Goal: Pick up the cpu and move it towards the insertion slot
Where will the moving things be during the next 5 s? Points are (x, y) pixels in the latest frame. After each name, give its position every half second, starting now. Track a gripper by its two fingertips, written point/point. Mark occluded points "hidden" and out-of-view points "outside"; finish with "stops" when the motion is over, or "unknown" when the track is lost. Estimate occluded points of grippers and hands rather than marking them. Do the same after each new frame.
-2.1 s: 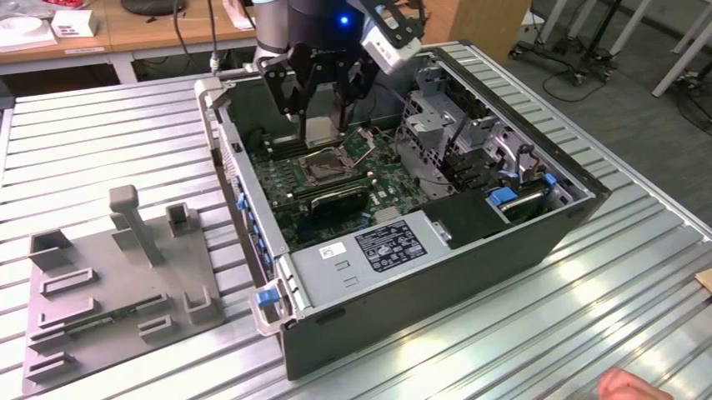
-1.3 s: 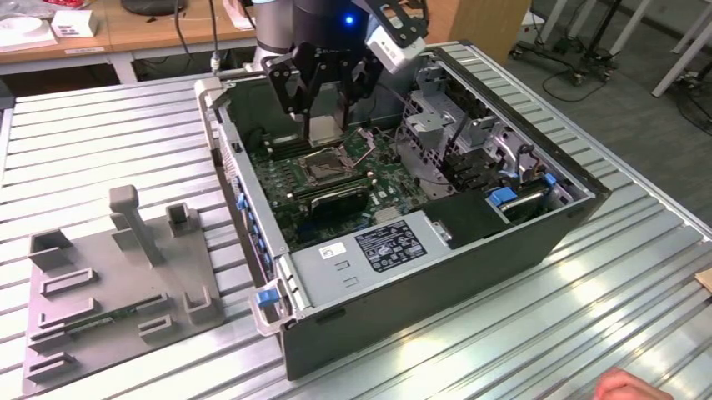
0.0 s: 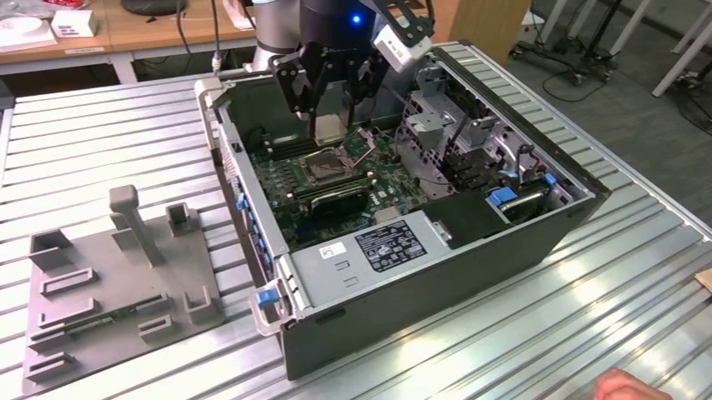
square silver CPU: (329, 127) (332, 127) (334, 126) (337, 126) (339, 125) (341, 125) (343, 124) (345, 123) (348, 123) stops
robot gripper: (311, 137)/(349, 128) (314, 137)/(352, 127) (316, 136)/(354, 126) (319, 136)/(357, 126) (321, 135)/(359, 126) (324, 135)/(361, 126) (326, 134)/(363, 125) (328, 133)/(365, 124) (330, 133)/(367, 124) stops

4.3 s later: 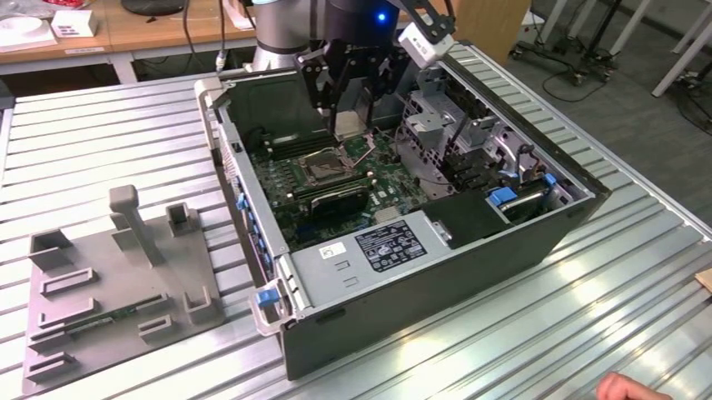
square silver CPU: (349, 123) (351, 123) (353, 122) (355, 122) (358, 122) (360, 121) (362, 121) (364, 121) (367, 120) stops
robot gripper: (332, 133)/(368, 124) (334, 133)/(370, 124) (336, 132)/(372, 123) (338, 132)/(374, 123) (341, 132)/(376, 122) (343, 131)/(379, 122) (345, 131)/(380, 122) (346, 131)/(382, 121) (349, 130)/(384, 121) stops

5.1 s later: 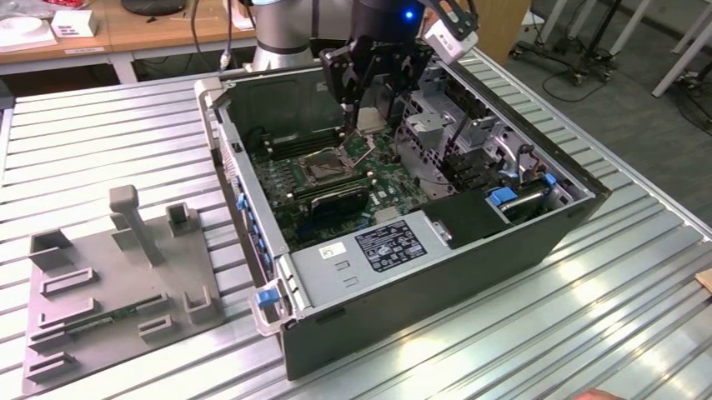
square silver CPU: (370, 120) (366, 121) (362, 122) (358, 120) (354, 116) (350, 115) (346, 112) (341, 108) (337, 105) (334, 102) (332, 101)
robot gripper: (354, 129)/(389, 120) (349, 130)/(385, 122) (345, 132)/(381, 122) (342, 130)/(377, 121) (338, 126)/(373, 117) (334, 124)/(369, 116) (331, 121)/(364, 114) (326, 116)/(359, 109) (322, 113)/(355, 106) (319, 110)/(352, 103) (317, 109)/(350, 103)

